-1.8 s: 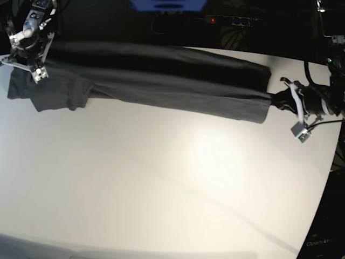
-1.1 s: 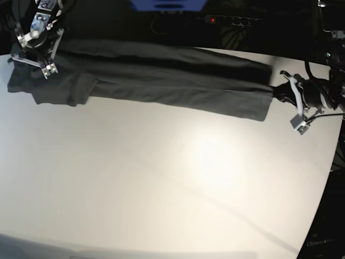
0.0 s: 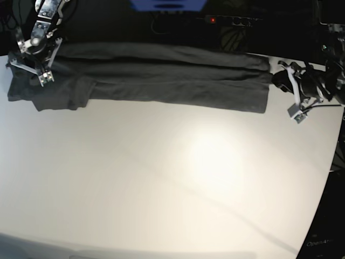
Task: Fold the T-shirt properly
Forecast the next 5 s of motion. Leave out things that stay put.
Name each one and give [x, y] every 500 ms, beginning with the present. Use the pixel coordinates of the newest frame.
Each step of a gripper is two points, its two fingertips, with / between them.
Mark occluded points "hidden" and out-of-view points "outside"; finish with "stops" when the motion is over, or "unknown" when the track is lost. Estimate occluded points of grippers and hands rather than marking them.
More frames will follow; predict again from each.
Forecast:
robot's left gripper: [279, 86]/[274, 82] [275, 89]/[264, 79] [246, 89]/[245, 88] [241, 86]/[240, 86] [242, 87]/[241, 87] [246, 89]/[245, 89] stops
robot's right gripper: [43, 60]/[42, 61] [38, 60]/[32, 63] [27, 62]/[26, 63] [27, 62]/[26, 62] [19, 72]/[18, 72] [16, 72]/[15, 73] [16, 62]/[15, 63] [22, 55]/[21, 55] [31, 50]/[14, 57] [18, 61]/outside [7, 66]/outside

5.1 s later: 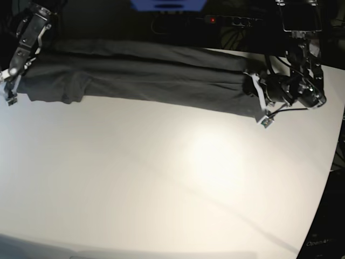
dark grey T-shirt: [134, 74] [134, 74] [135, 74] [135, 74] [133, 82] [135, 94] [136, 100] [137, 106] [137, 110] stops
robot's left gripper: [248, 90]/[247, 90] [248, 90]/[247, 90] [247, 90]/[246, 90] [247, 91]/[246, 90] [248, 92]/[248, 92] [244, 109]/[243, 109] [253, 111]/[252, 111] [253, 111]/[253, 111] stops
robot's right gripper: [7, 70]/outside [3, 77]/[3, 77] [19, 80]/[18, 80] [31, 69]/[30, 69] [30, 85]/[30, 85] [46, 113]/[46, 113] [41, 123]/[41, 124] [33, 119]/[32, 119] [16, 123]/[15, 123] [23, 137]/[23, 137] [43, 154]/[42, 154]

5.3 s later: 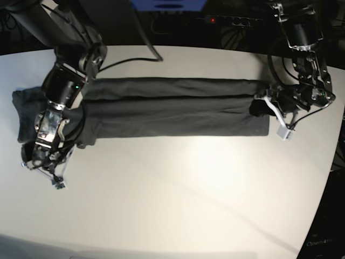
robot's right gripper: [59, 156]/[59, 156] [61, 155]/[46, 159] [61, 153]/[44, 155] [65, 156]/[48, 157] [67, 149]/[51, 150] [62, 148]/[61, 148] [60, 146]/[59, 146] [52, 142]/[51, 142] [49, 136]/[48, 136] [45, 121]/[44, 122] [42, 114]/[40, 115]

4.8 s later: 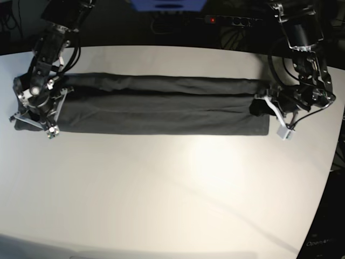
robot's left gripper: [254, 108]/[253, 108] [254, 108]/[253, 108] [253, 108]/[253, 108] [253, 108]/[253, 108] [254, 108]/[253, 108] [266, 106]/[266, 106] [277, 109]/[276, 109] [284, 114]/[283, 114] [289, 106]/[279, 105] [290, 116]/[280, 116] [278, 109]/[268, 108]
robot's right gripper: [46, 116]/[45, 117] [48, 110]/[28, 116] [30, 122]/[22, 124] [35, 119]/[34, 119] [46, 108]/[46, 108] [46, 109]/[46, 109] [48, 109]/[48, 109] stops

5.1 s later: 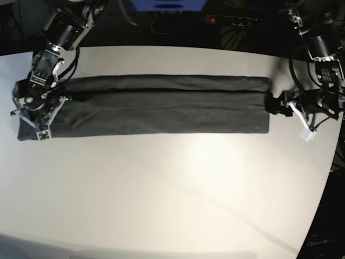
dark grey T-shirt: [142, 106] [142, 106] [142, 106] [142, 105] [134, 105] [128, 107] [114, 107] [105, 107] [100, 107] [99, 107] [97, 107]
robot's left gripper: [277, 108]/[267, 108] [266, 110]/[257, 109] [255, 108]/[247, 109] [251, 105]/[250, 105] [232, 108]/[231, 108] [215, 120]/[214, 120] [186, 118]/[184, 117] [150, 122]/[149, 121] [132, 118]/[131, 117] [128, 120]/[126, 119] [116, 116]/[115, 115]

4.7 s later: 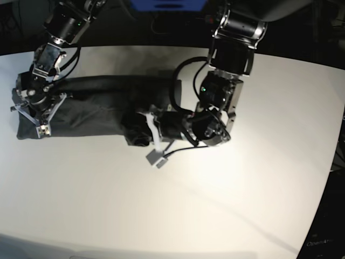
robot's left gripper: [127, 123]/[126, 122] [118, 118]/[116, 116] [121, 126]/[111, 117] [136, 115]/[135, 114] [148, 110]/[147, 110] [153, 110]/[152, 110] [155, 111]/[154, 110] [171, 108]/[171, 108] stops
robot's right gripper: [50, 108]/[50, 108] [50, 109]/[50, 109] [51, 109]/[51, 109] [51, 109]/[51, 109] [52, 109]/[52, 109] [52, 110]/[52, 110] [30, 122]/[30, 122] [11, 132]/[11, 132] [0, 124]/outside [13, 121]/outside [36, 120]/[20, 109]

